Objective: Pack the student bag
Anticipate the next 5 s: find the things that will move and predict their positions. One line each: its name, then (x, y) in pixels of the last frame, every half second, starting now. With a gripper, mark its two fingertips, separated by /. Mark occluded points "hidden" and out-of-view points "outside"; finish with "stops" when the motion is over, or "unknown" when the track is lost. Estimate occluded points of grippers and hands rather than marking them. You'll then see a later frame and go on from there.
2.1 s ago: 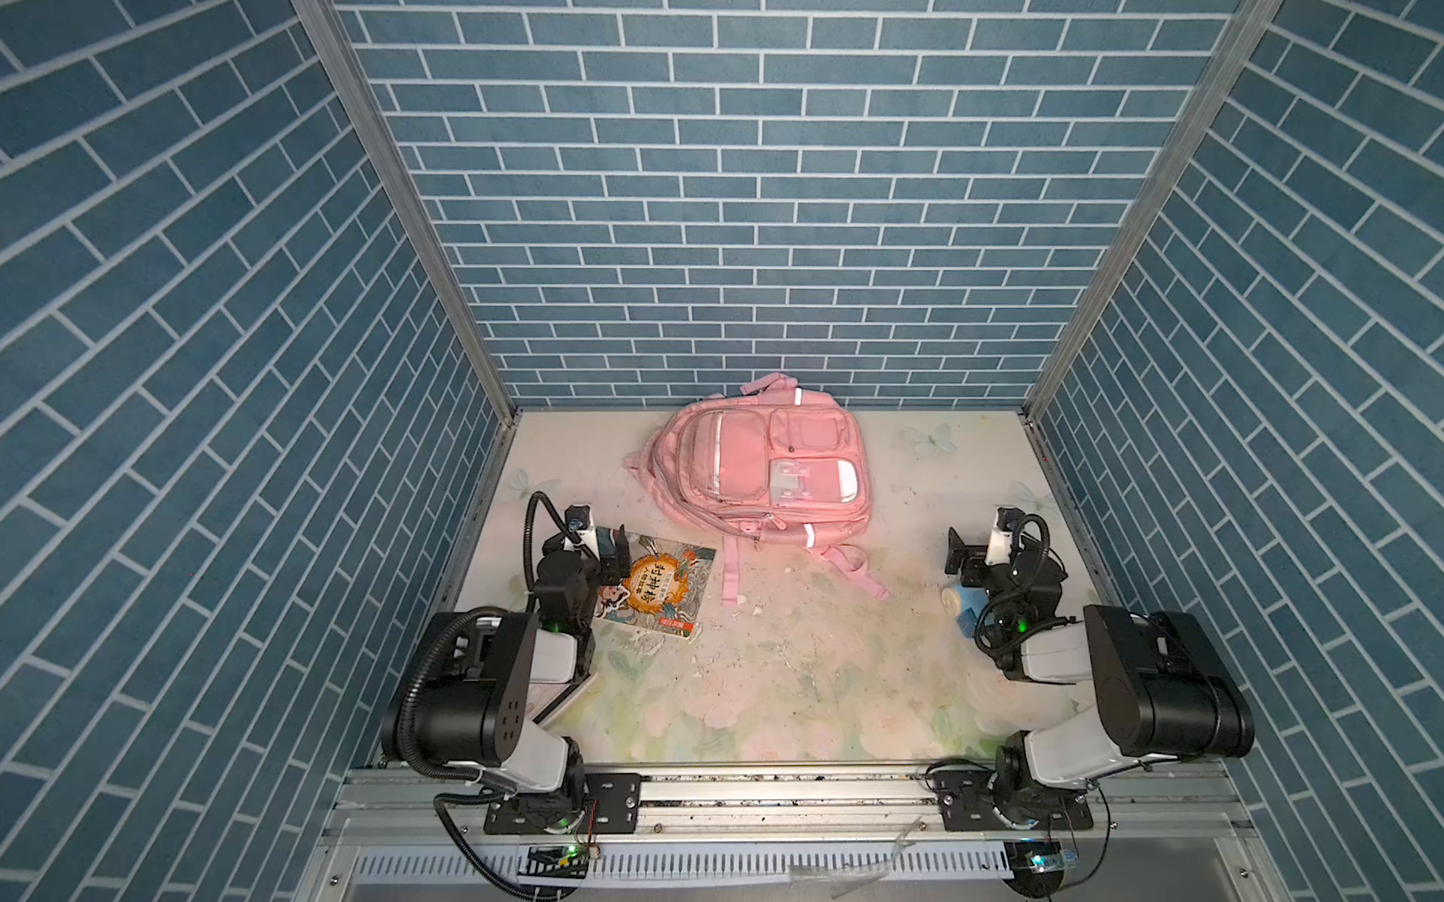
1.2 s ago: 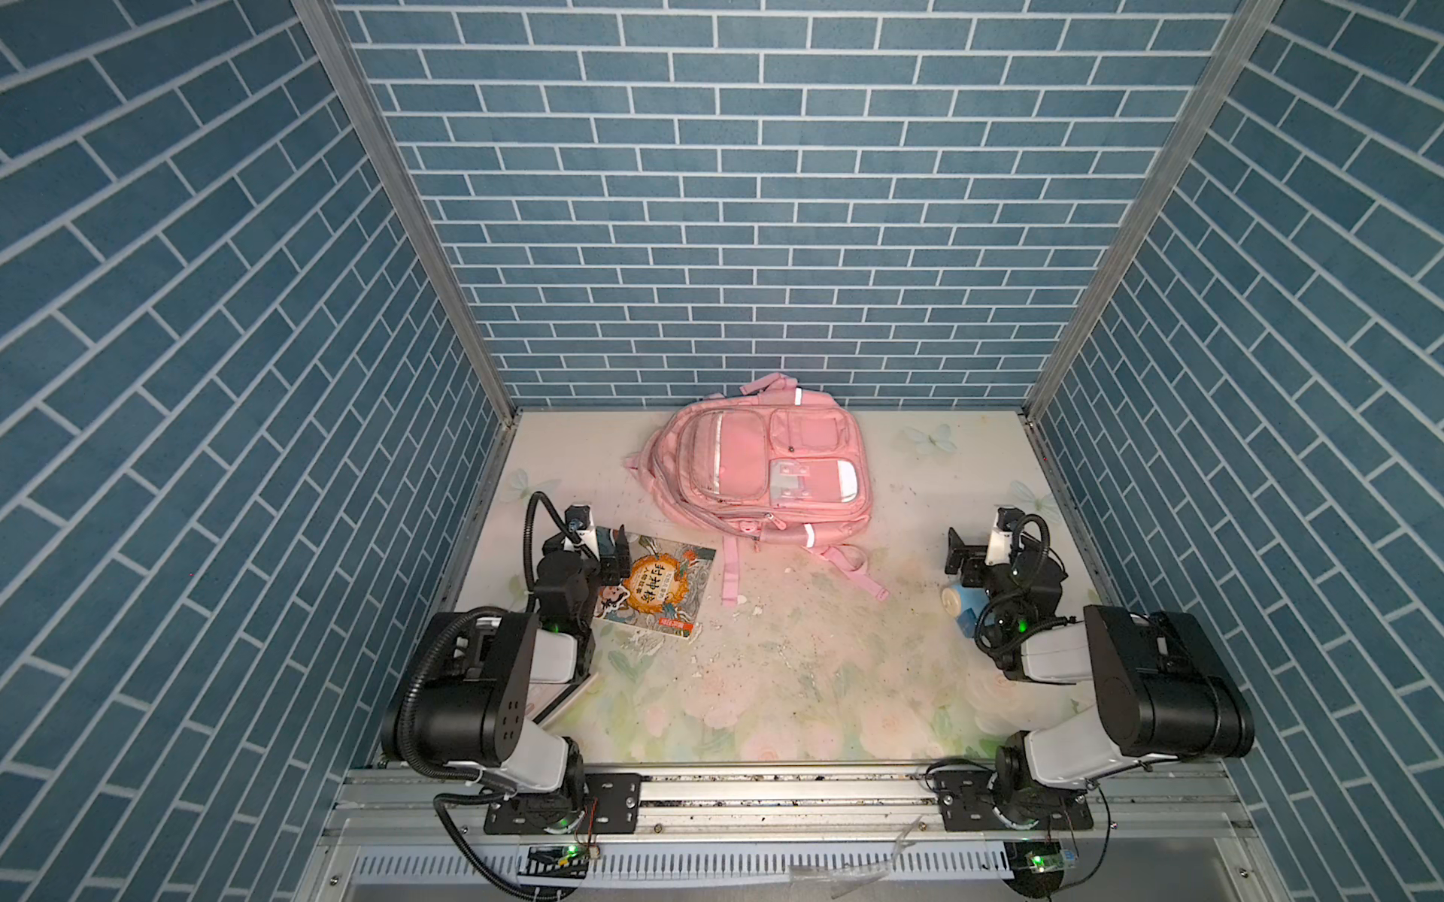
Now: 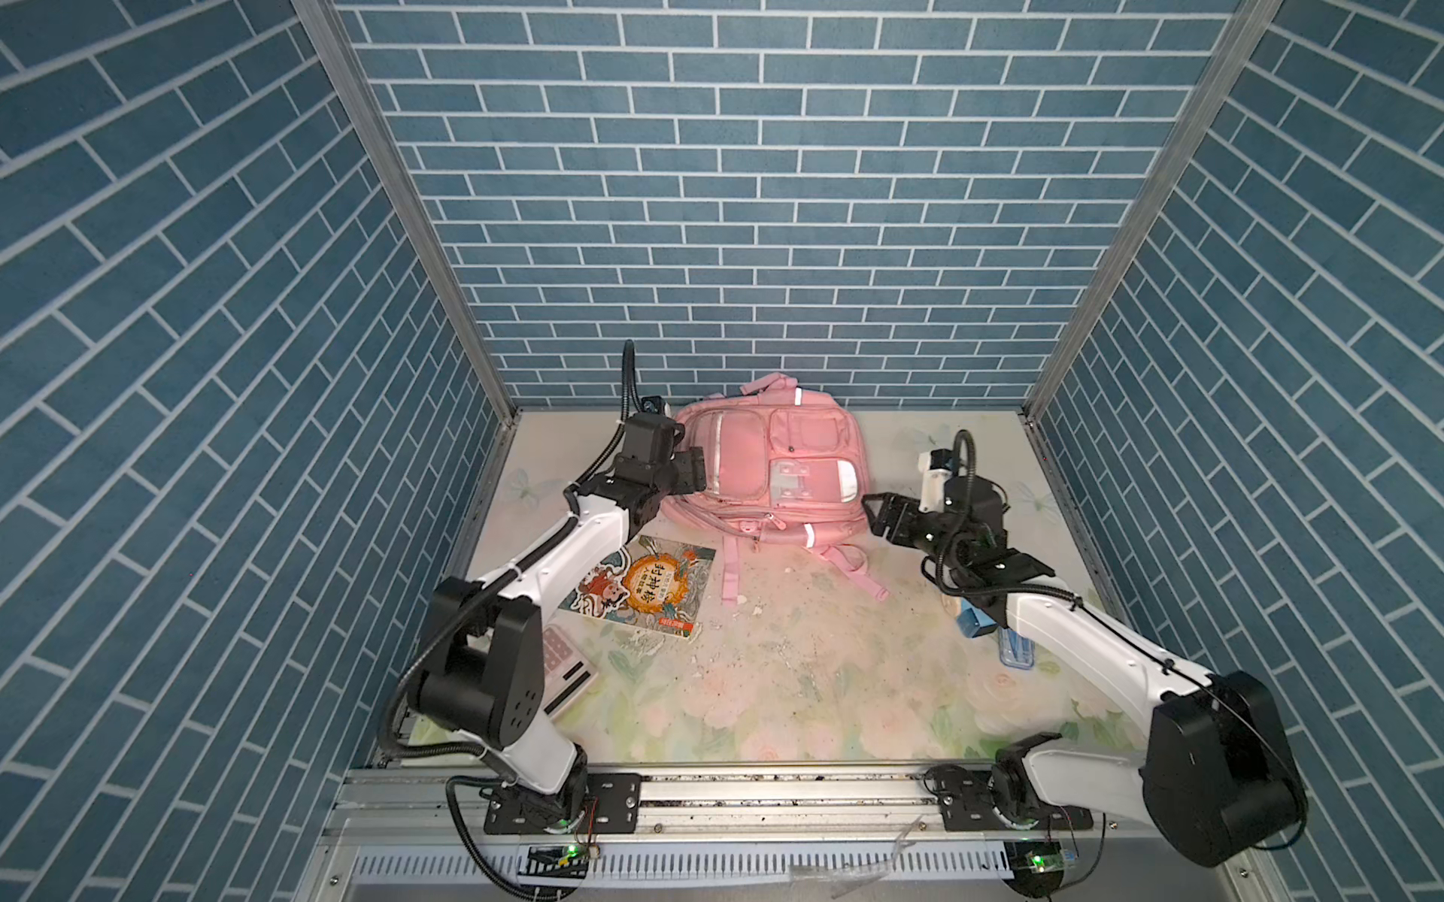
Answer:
pink backpack: (760, 467) (760, 467) (760, 467) (764, 467) (783, 469) (806, 477) (811, 487) (817, 497) (819, 500) (816, 498) (808, 489)
robot's left gripper: (653, 461)/(698, 458) (646, 472)/(686, 456) (631, 457)/(669, 443) (647, 485)/(669, 478) (678, 500)/(682, 498) (747, 535)/(751, 532) (767, 523)/(802, 513) (782, 518)/(812, 540) (808, 526)/(828, 560) (801, 530)/(818, 553) (797, 514)/(799, 515)
robot's right gripper: (867, 496)/(901, 505) (814, 542)/(841, 565) (796, 521)/(814, 544) (817, 532)/(823, 540) (854, 524)/(855, 527) (901, 493)/(903, 496) (910, 487)/(923, 506) (923, 494)/(940, 514) (927, 517)/(948, 538) (922, 523)/(941, 542) (895, 517)/(913, 523)

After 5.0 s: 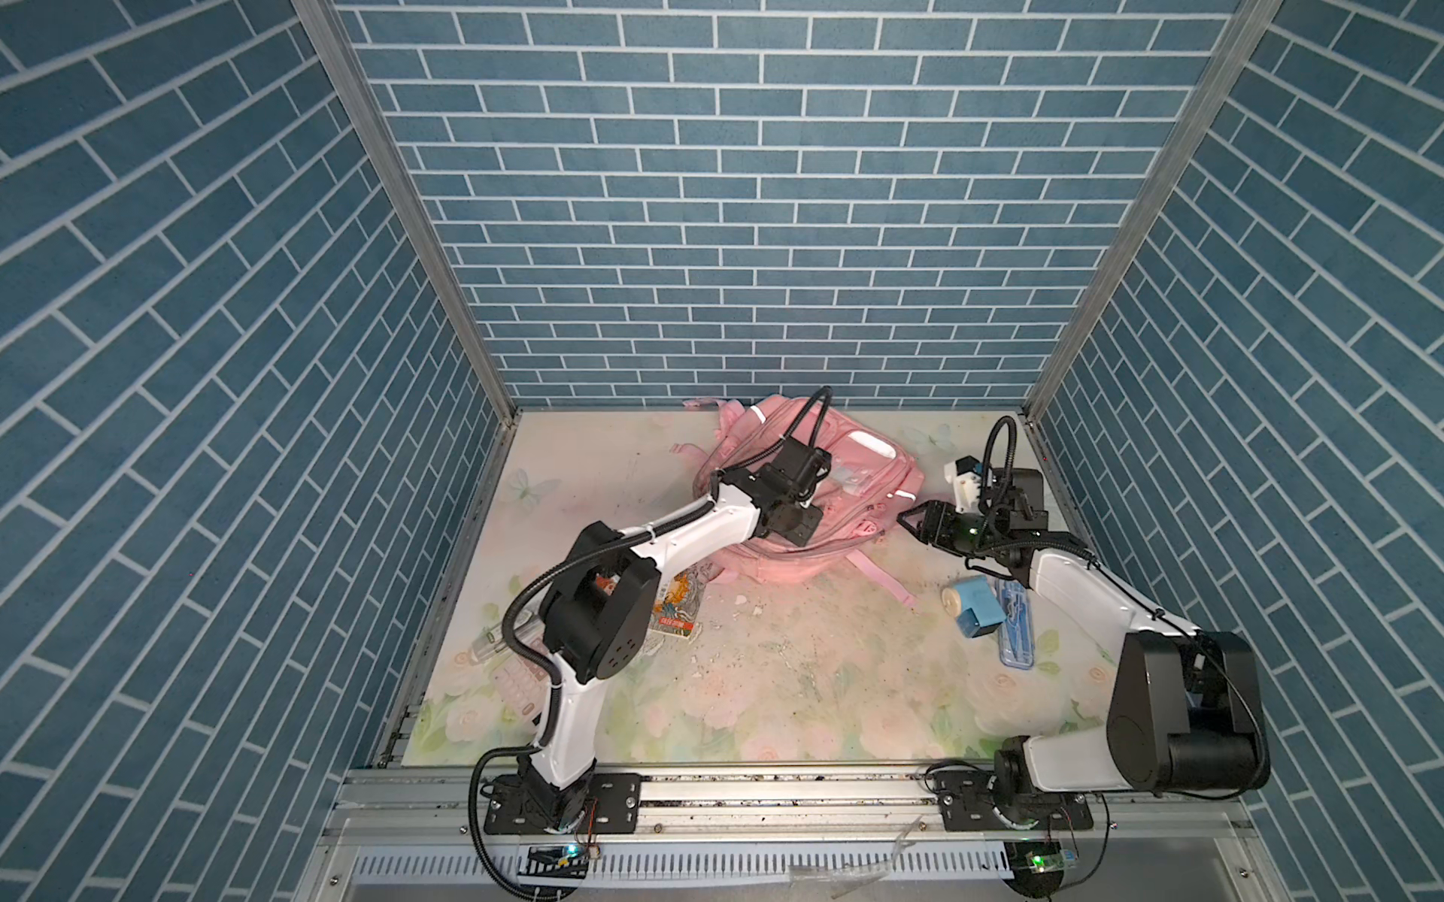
pink backpack: (810, 489) (801, 498) (793, 507) (786, 516) (796, 512) (797, 512) (798, 512) (799, 512) (800, 512) (804, 512) (812, 513)
robot's left gripper: (799, 519)/(801, 520) (782, 493)/(784, 494) (782, 490)/(785, 491) (785, 492)/(787, 493) (786, 475)/(788, 476) (790, 474)/(792, 476) (791, 476)/(793, 477) (791, 475)/(793, 476) (791, 475)/(793, 477) (790, 474)/(792, 475) (810, 480)/(813, 481)
robot's right gripper: (899, 518)/(917, 526) (886, 506)/(904, 499) (881, 527)/(899, 517) (876, 544)/(892, 532) (871, 547)/(887, 535) (869, 544)/(883, 532) (869, 542)/(882, 528) (874, 531)/(883, 522) (881, 524)/(886, 520) (880, 522)/(882, 521) (850, 563)/(852, 561)

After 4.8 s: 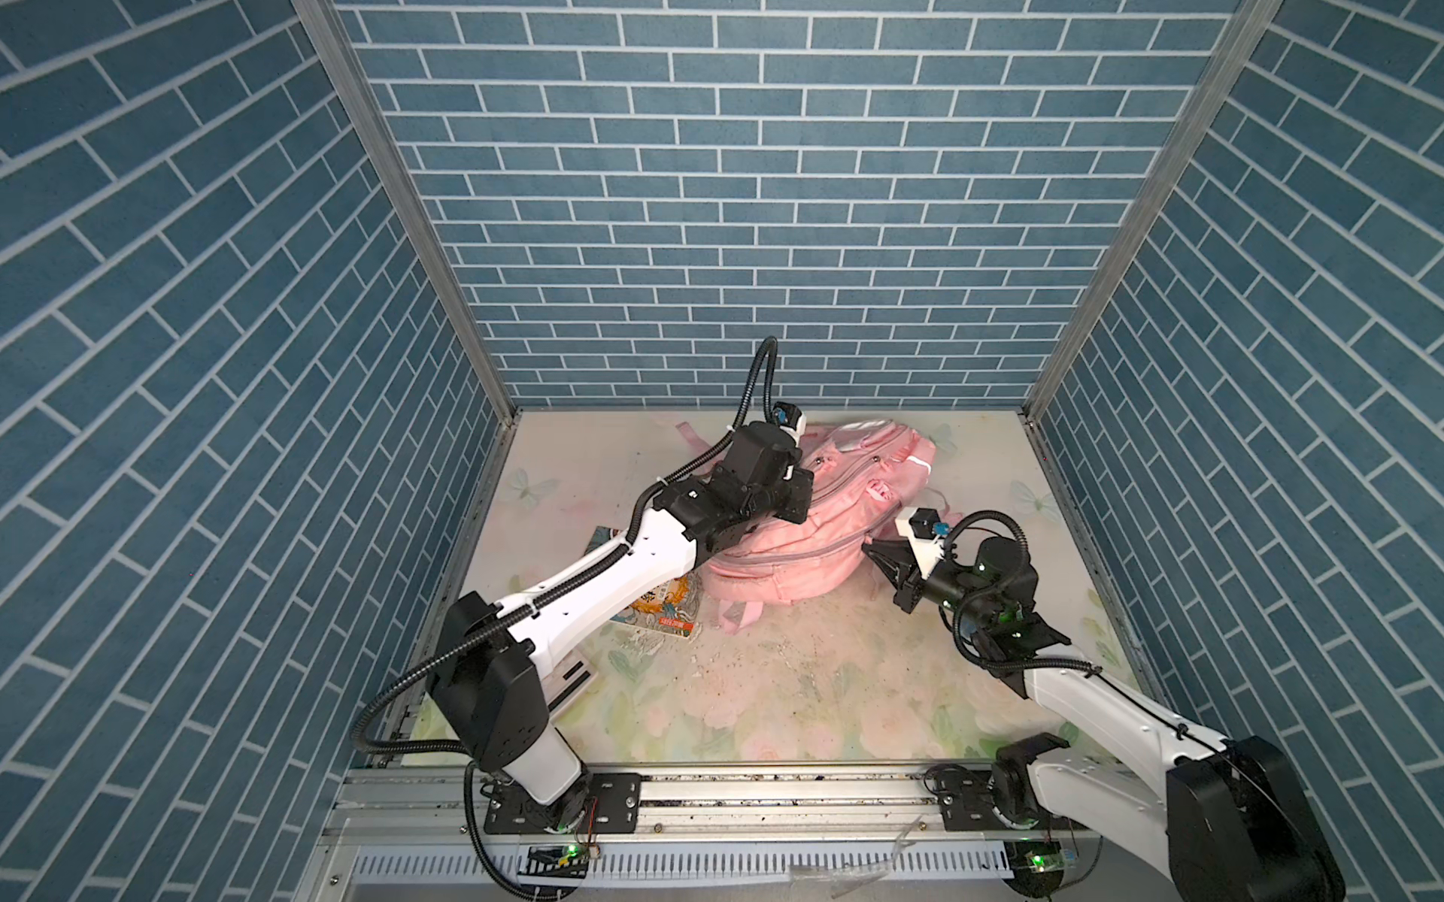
robot's left gripper: (800, 475)/(803, 475) (810, 467)/(840, 477) (763, 478)/(789, 508) (766, 516)/(783, 549) (771, 533)/(779, 549) (791, 530)/(792, 532) (800, 500)/(802, 501) (812, 491)/(814, 491) (826, 492)/(829, 492) (827, 488)/(830, 488) (839, 486)/(842, 486)
robot's right gripper: (864, 545)/(866, 544) (857, 569)/(859, 568) (873, 574)/(874, 573) (877, 580)/(878, 579) (878, 585)/(880, 584) (900, 546)/(902, 545) (881, 547)/(883, 546) (894, 533)/(896, 531) (915, 525)/(917, 523) (894, 541)/(896, 540) (900, 539)/(901, 539)

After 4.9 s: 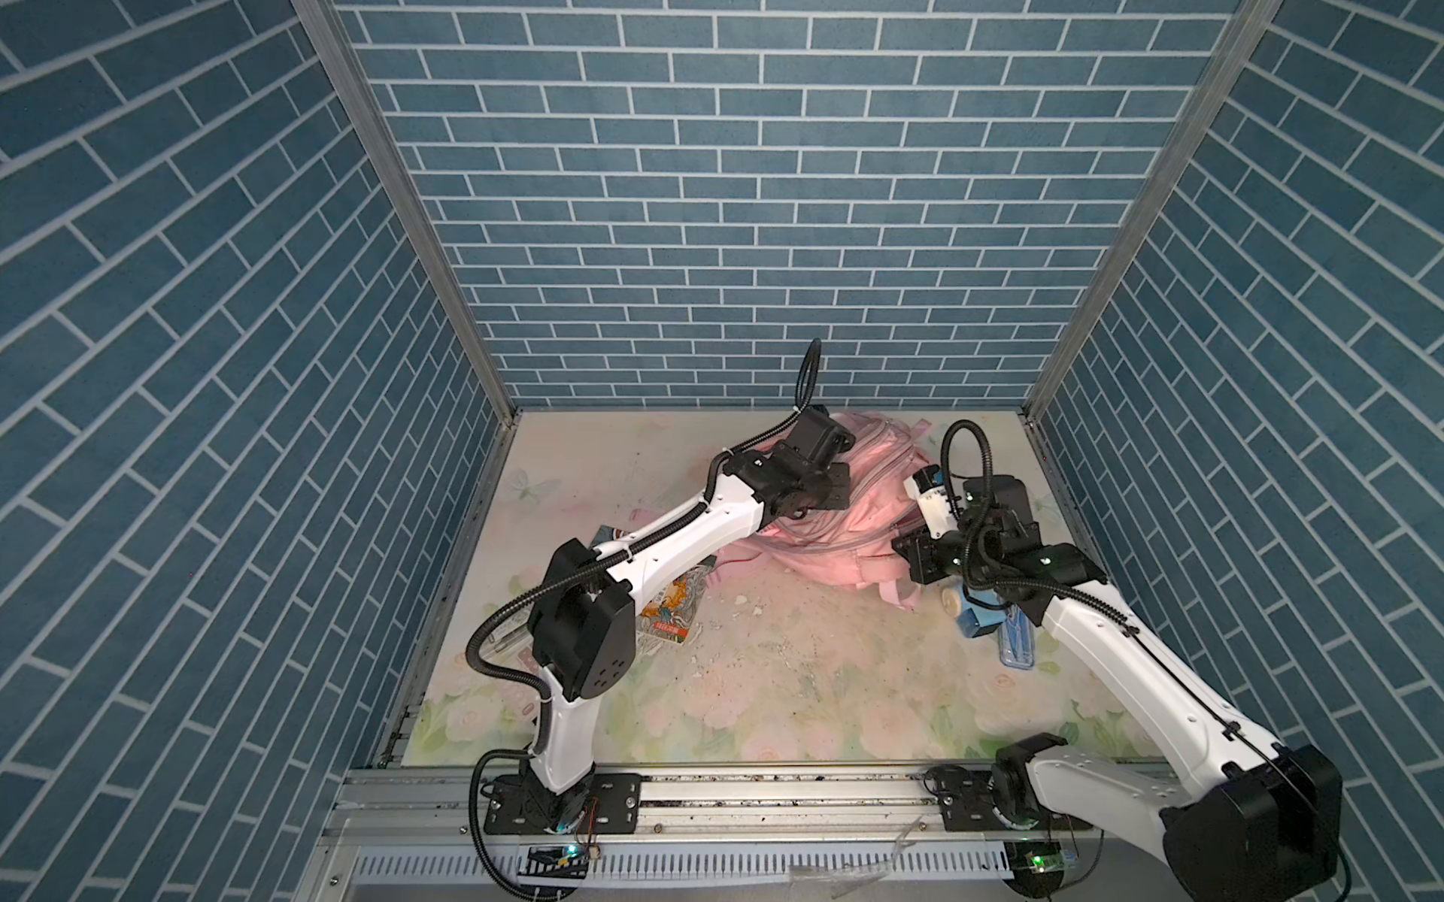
pink backpack: (835, 503) (836, 492) (841, 486) (847, 485) (852, 493) (857, 500) (856, 499) (855, 491) (860, 487) (872, 490) (878, 492)
robot's left gripper: (835, 485)/(838, 485) (847, 483)/(849, 482) (846, 470)/(848, 469) (848, 465)/(860, 463) (827, 471)/(854, 489) (835, 502)/(851, 534) (848, 516)/(852, 524) (856, 493)/(859, 495) (861, 466)/(864, 466) (870, 443)/(873, 444) (878, 424)/(881, 424)
robot's right gripper: (894, 543)/(896, 542) (880, 529)/(883, 529) (861, 545)/(862, 544) (863, 547)/(864, 546) (882, 549)/(883, 549) (887, 559)/(888, 558) (887, 560)/(889, 559) (913, 529)/(914, 528) (881, 532)/(883, 532) (835, 543)/(837, 542) (821, 534)/(823, 533)

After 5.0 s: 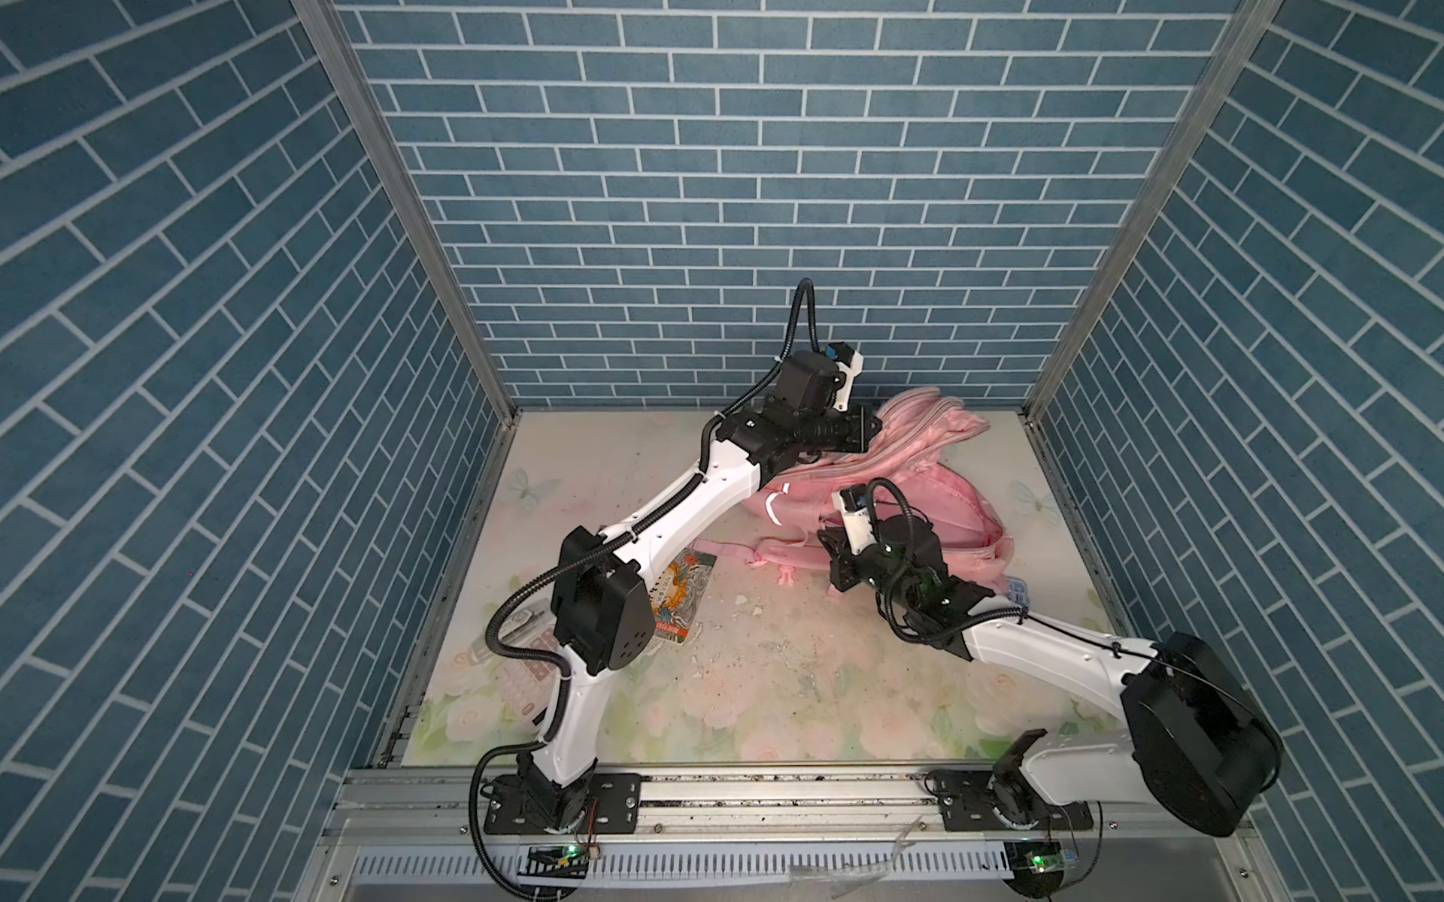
pink backpack: (878, 492) (871, 489) (835, 495) (813, 501) (803, 500) (799, 498) (797, 498) (800, 497) (813, 488) stops
robot's left gripper: (879, 424)/(882, 424) (862, 414)/(864, 415) (818, 418)/(820, 419) (801, 454)/(803, 455) (759, 454)/(783, 459) (657, 540)/(678, 523) (632, 608)/(650, 582) (628, 637)/(643, 609) (630, 624)/(644, 598) (636, 616)/(647, 595) (641, 612)/(650, 595)
robot's right gripper: (819, 533)/(821, 532) (799, 525)/(817, 515) (848, 494)/(870, 487) (908, 496)/(931, 496) (914, 496)/(936, 496) (801, 522)/(817, 516) (717, 549)/(729, 542) (680, 563)/(692, 555) (688, 545)/(705, 537) (689, 548)/(705, 540) (705, 548)/(722, 542)

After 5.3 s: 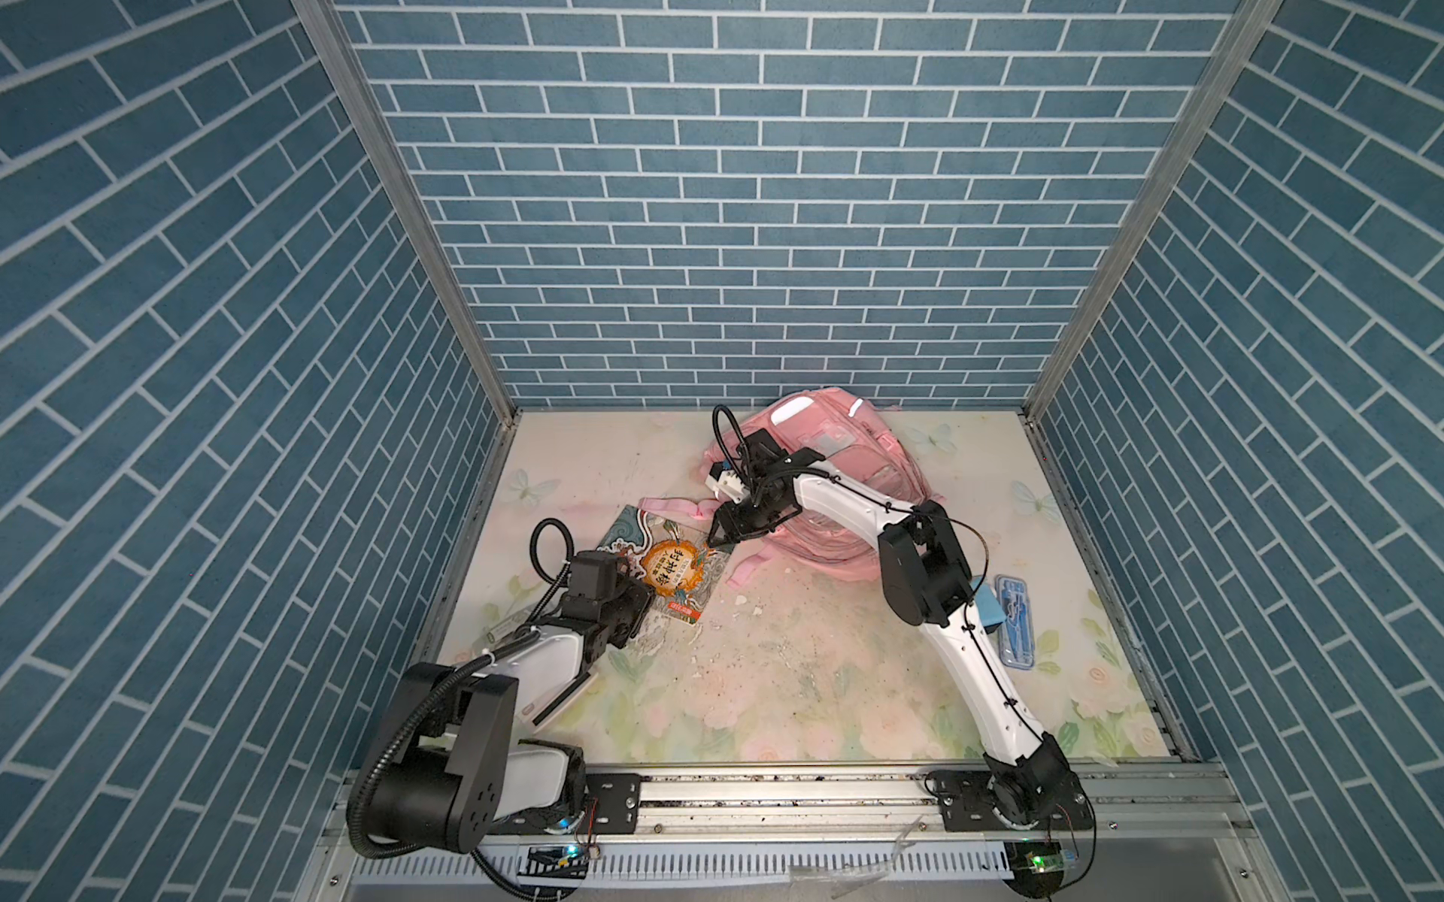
colourful illustrated book: (663, 561) (675, 559) (680, 550) (714, 507) (789, 499) (833, 519) (835, 529) (832, 525) (836, 514) (841, 518) (849, 512)
robot's left gripper: (645, 611)/(654, 594) (648, 608)/(657, 591) (626, 604)/(642, 584) (621, 498)/(647, 491) (719, 469)/(740, 486) (785, 455)/(798, 492) (791, 467)/(799, 509) (796, 484)/(797, 498) (789, 491)/(789, 494) (785, 495)/(785, 497) (784, 461)/(789, 491)
robot's right gripper: (708, 546)/(725, 542) (712, 553)/(719, 553) (717, 540)/(718, 540) (742, 496)/(743, 495) (834, 484)/(835, 483) (886, 511)/(887, 509) (881, 521)/(881, 519) (878, 524)/(878, 522) (873, 516)/(878, 504) (891, 514)/(908, 483) (892, 512)/(892, 511)

